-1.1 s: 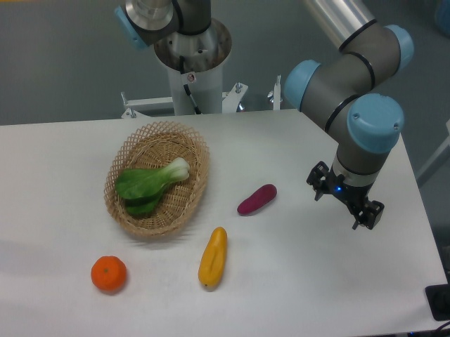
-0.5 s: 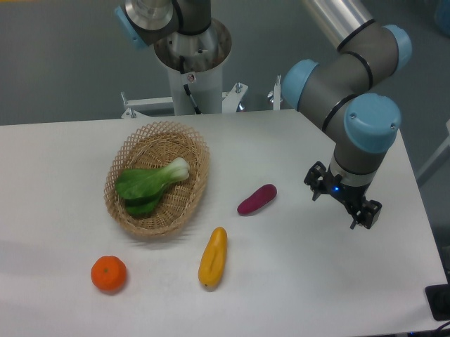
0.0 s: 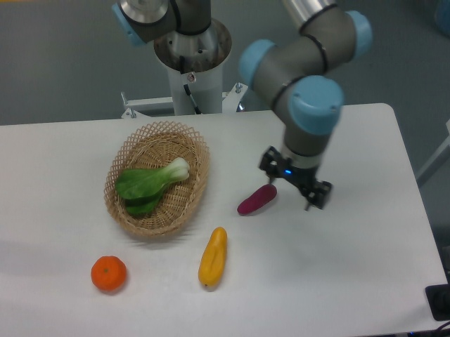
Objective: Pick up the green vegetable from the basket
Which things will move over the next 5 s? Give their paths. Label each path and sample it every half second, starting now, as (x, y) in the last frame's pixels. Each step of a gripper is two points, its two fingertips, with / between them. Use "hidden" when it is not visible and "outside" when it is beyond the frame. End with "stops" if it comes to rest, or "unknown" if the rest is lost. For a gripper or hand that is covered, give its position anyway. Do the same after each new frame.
green bok choy: (149, 185) (149, 185) (149, 185) (149, 185) (149, 185) (150, 186) (150, 185) (158, 187) (201, 197) (258, 208) (304, 220)
gripper: (308, 206)/(274, 183) (238, 195)/(211, 168) (193, 189)/(169, 162) (176, 185)/(153, 159) (171, 193)/(148, 168) (172, 193)/(150, 168) (162, 185)/(159, 180) (168, 188)/(165, 185) (211, 197)/(207, 194) (266, 201)/(260, 199) (316, 210)/(310, 208)

